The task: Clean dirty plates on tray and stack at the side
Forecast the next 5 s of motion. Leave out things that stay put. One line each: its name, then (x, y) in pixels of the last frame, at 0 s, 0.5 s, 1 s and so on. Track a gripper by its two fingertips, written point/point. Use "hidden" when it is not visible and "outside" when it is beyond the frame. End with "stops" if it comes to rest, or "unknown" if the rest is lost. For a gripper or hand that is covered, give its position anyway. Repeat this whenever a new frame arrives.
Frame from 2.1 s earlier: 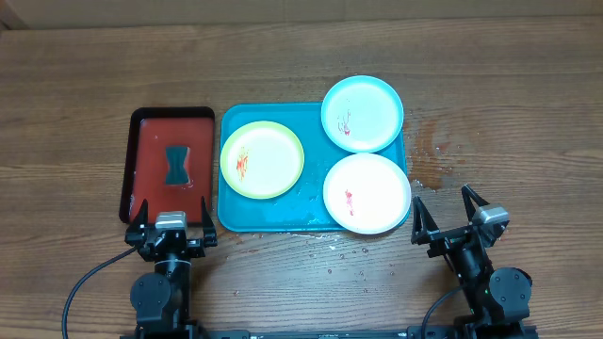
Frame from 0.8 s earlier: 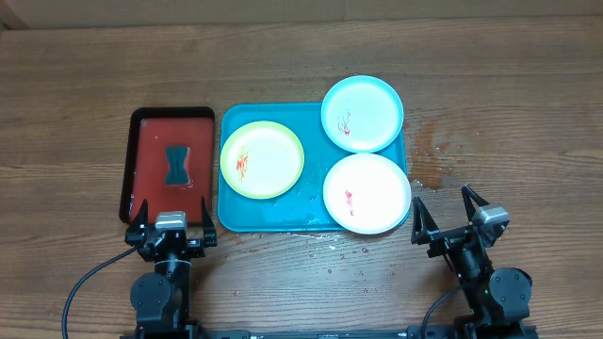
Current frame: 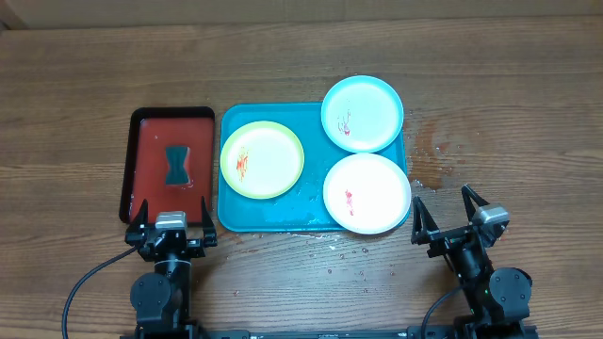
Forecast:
left gripper: (145, 200)/(203, 197) (145, 200)/(203, 197) (150, 199)/(206, 198) (163, 196)/(219, 201) (172, 181)/(222, 195) (191, 141)/(212, 165) (192, 112)/(202, 135) (152, 113)/(188, 111) (138, 115)/(177, 109) stops
right gripper: (416, 197)/(464, 186) (420, 195)/(469, 186) (426, 192)/(476, 186) (428, 192)/(478, 186) (430, 184)/(475, 173) (421, 153)/(437, 130) (397, 128)/(392, 99) (339, 128)/(340, 111) (304, 148)/(313, 144) (298, 154)/(308, 153) (297, 156)/(308, 156)

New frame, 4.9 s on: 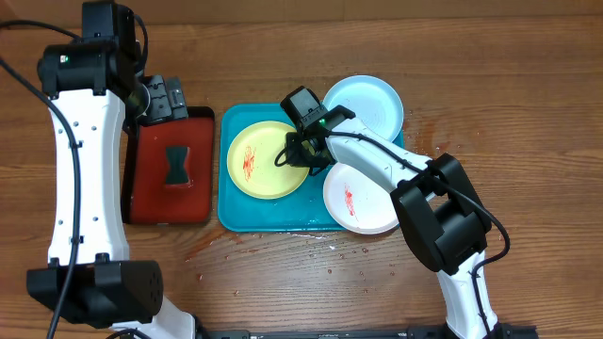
green and pink sponge: (177, 166) (177, 166) (177, 166) (177, 166) (177, 166) (177, 166) (177, 166) (177, 166) (178, 166) (176, 164) (186, 129)
left gripper: (139, 117)/(177, 111) (141, 118)/(179, 112) (141, 118)/(180, 112) (144, 125)/(181, 120) (149, 137)/(183, 133) (157, 157)/(186, 154) (162, 164)/(188, 162) (166, 166)/(188, 166) (170, 166)/(187, 166) (167, 164)/(184, 163) (177, 129)/(195, 128)

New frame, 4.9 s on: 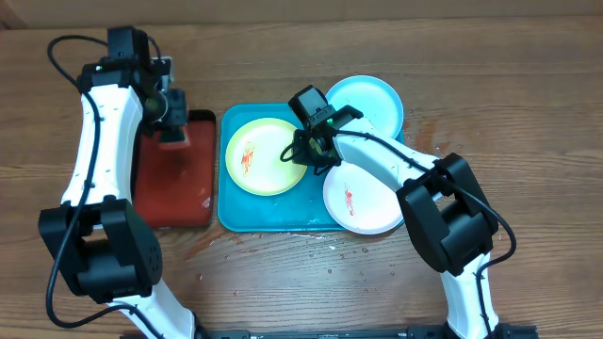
yellow plate: (267, 157) (264, 159) (261, 163) (262, 166) (262, 165) (263, 167) (262, 166) (262, 165) (262, 165) stops
green and pink sponge: (172, 125) (241, 146) (234, 153) (244, 163) (263, 169) (242, 168) (248, 169) (253, 171) (256, 173) (248, 177) (250, 167)
left gripper: (163, 125)/(182, 124) (233, 146)/(250, 145) (225, 153)/(242, 153) (236, 162)/(253, 164) (255, 166)/(271, 171) (234, 167)/(251, 169) (239, 168)/(256, 171) (244, 169)/(261, 173) (247, 171)/(264, 175) (240, 176)/(257, 177) (241, 166)/(258, 167)

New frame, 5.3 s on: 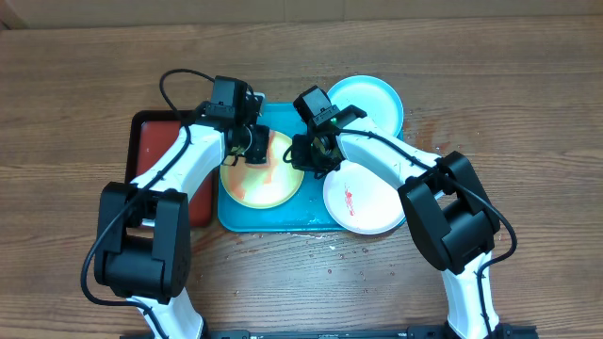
yellow plate: (262, 169) (261, 161) (261, 162) (270, 162) (281, 150) (292, 136) (302, 114) (319, 102) (359, 99) (400, 97) (439, 129)
green and pink sponge: (258, 149) (229, 134) (229, 117) stops
left gripper: (250, 148)/(267, 150) (220, 134)/(237, 133) (219, 117)/(238, 116) stops
right gripper: (296, 163)/(306, 163) (295, 162)/(305, 162) (293, 164)/(303, 164) (301, 162)/(311, 162) (307, 150)/(317, 152) (314, 139)/(323, 141) (319, 130)/(330, 124) (336, 121)/(349, 113) (384, 114)/(394, 112) (431, 107)/(439, 111) (467, 140)/(474, 147)

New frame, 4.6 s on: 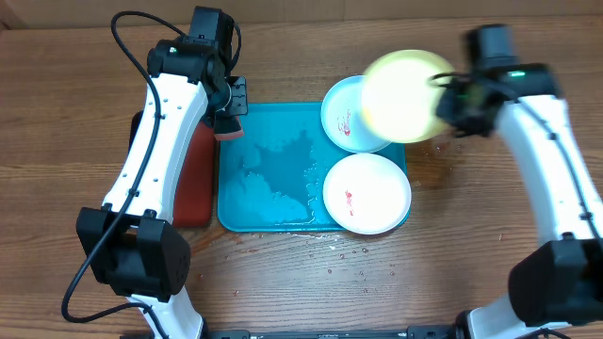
yellow plate: (408, 96) (446, 138) (459, 156) stops
white plate: (367, 193) (367, 193) (367, 193) (367, 193) (367, 193) (349, 192) (305, 188) (280, 176) (276, 172) (272, 168) (269, 169)
green and pink sponge: (227, 118) (228, 117) (228, 117) (228, 117) (228, 117) (228, 117) (228, 117) (228, 118) (230, 125) (233, 134) (243, 156)
left gripper: (218, 118)/(236, 117) (218, 117)/(237, 116) (219, 117)/(237, 116) (219, 117)/(237, 116) (219, 117)/(237, 116) (219, 117)/(237, 116) (219, 117)/(237, 116) (219, 118)/(238, 117) (220, 125)/(239, 124) (224, 134)/(242, 133) (235, 156)/(252, 155)
right gripper: (441, 105)/(449, 111) (474, 149)/(480, 156) (484, 168)/(492, 177) (444, 168)/(450, 179) (410, 176)/(416, 185) (384, 183)/(390, 190) (339, 184)/(346, 190) (310, 187)/(317, 191) (308, 179)/(315, 182) stops

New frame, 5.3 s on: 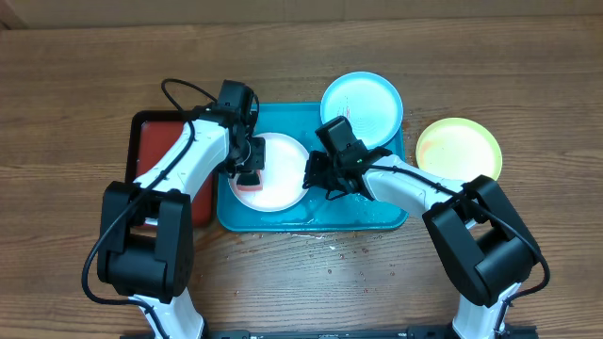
white plate: (269, 172) (269, 169) (269, 169) (269, 168) (269, 168) (269, 169) (269, 169) (270, 170) (286, 162) (306, 149) (326, 135)
green and pink sponge: (249, 171) (269, 169) (271, 166) (273, 162) (270, 154) (266, 154) (263, 154) (240, 115) (238, 123) (242, 134) (247, 143)
left gripper: (240, 171)/(257, 171) (261, 166)/(278, 171) (263, 162)/(280, 168) (265, 159)/(281, 164) (261, 152)/(278, 156) (258, 153)/(275, 156) (254, 153)/(271, 155) (231, 115)/(249, 115) (228, 123)/(247, 122) (233, 134)/(251, 133) (238, 143)/(256, 142)
right gripper: (304, 177)/(311, 181) (304, 176)/(311, 180) (304, 176)/(311, 180) (304, 176)/(311, 180) (304, 176)/(311, 180) (304, 176)/(311, 180) (304, 176)/(311, 180) (304, 177)/(311, 181) (319, 166)/(327, 170) (335, 159)/(345, 159) (350, 154)/(363, 149)

